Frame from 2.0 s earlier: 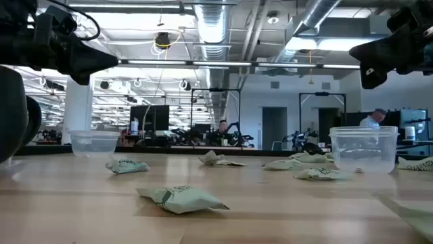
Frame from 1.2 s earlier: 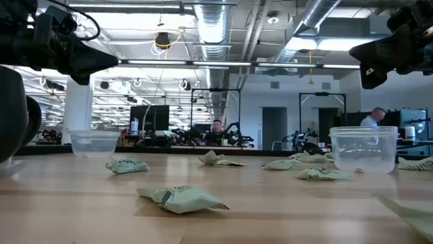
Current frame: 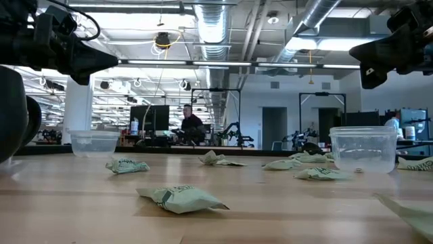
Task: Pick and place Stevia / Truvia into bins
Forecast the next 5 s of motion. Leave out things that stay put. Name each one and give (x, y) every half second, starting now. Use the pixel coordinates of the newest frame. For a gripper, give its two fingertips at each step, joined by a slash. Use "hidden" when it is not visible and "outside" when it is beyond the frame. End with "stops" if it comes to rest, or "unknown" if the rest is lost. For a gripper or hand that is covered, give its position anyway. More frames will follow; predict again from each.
robot's right gripper: (350, 54)/(350, 54) (350, 54)/(350, 54) (349, 23)/(349, 23) outside (341, 54)/(341, 54) (369, 89)/(369, 89) (427, 117)/(427, 117) outside outside outside outside

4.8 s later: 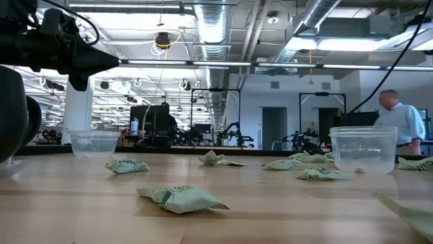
green sweetener packet: hidden hidden hidden (399, 85) (356, 106) (351, 162) stops
robot's right gripper: outside outside outside (427, 94)/(429, 95) (350, 104)/(353, 104) (390, 104)/(395, 102) outside outside outside outside outside

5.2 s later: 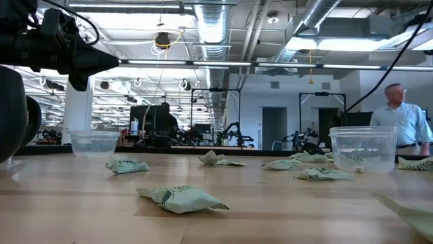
clear plastic bin: (364, 149) (364, 149) (364, 149) (364, 149) (364, 149) (364, 149) (364, 149) (364, 149) (360, 149) (342, 149) (342, 149)
green sweetener packet: (351, 162) (351, 162) (351, 162) (351, 162) (351, 162) (351, 162) (351, 162) (351, 162) (347, 162) (329, 161) (329, 161)
green sweetener packet: hidden hidden (418, 87) (362, 95) (392, 65) (353, 89) (369, 163) (369, 163) (364, 163) (347, 163) (347, 163)
robot's right gripper: outside outside outside (375, 101)/(375, 101) (402, 72)/(402, 72) (362, 93)/(363, 93) (395, 113)/(400, 109) outside outside outside outside

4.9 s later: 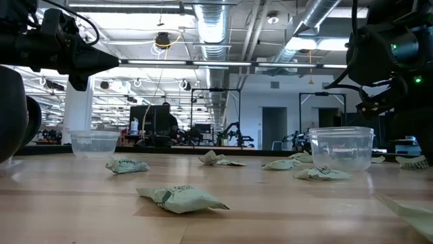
green sweetener packet: (415, 163) (419, 140) (388, 111) (353, 104) (344, 145) (344, 156) stops
robot's right gripper: outside outside (397, 106)/(397, 106) (353, 103)/(353, 103) (361, 106)/(364, 107) outside outside outside outside outside outside

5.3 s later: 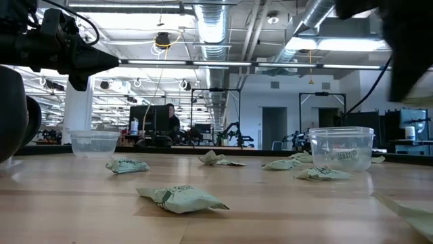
green sweetener packet: (417, 98) (344, 103) (341, 120) (338, 136) (334, 153) stops
robot's right gripper: (393, 100)/(393, 100) (329, 104)/(329, 104) (327, 109)/(328, 106) (346, 94)/(351, 91) (358, 127)/(368, 127) (359, 149)/(370, 148) (355, 161)/(368, 158) (347, 155)/(363, 153) (342, 158)/(358, 158) (350, 163)/(360, 163) (351, 155)/(352, 154)

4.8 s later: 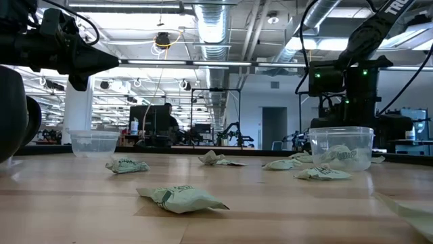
green sweetener packet: hidden hidden (343, 111) (348, 144) (351, 147) stops
robot's right gripper: (355, 162)/(356, 161) (348, 137)/(349, 137) (349, 113)/(350, 113) (356, 110)/(359, 112) (348, 109)/(354, 112) (352, 115)/(359, 115) (357, 121)/(367, 119) (363, 140)/(377, 139) (352, 140)/(367, 140) (346, 158)/(360, 157) (345, 165)/(356, 164)

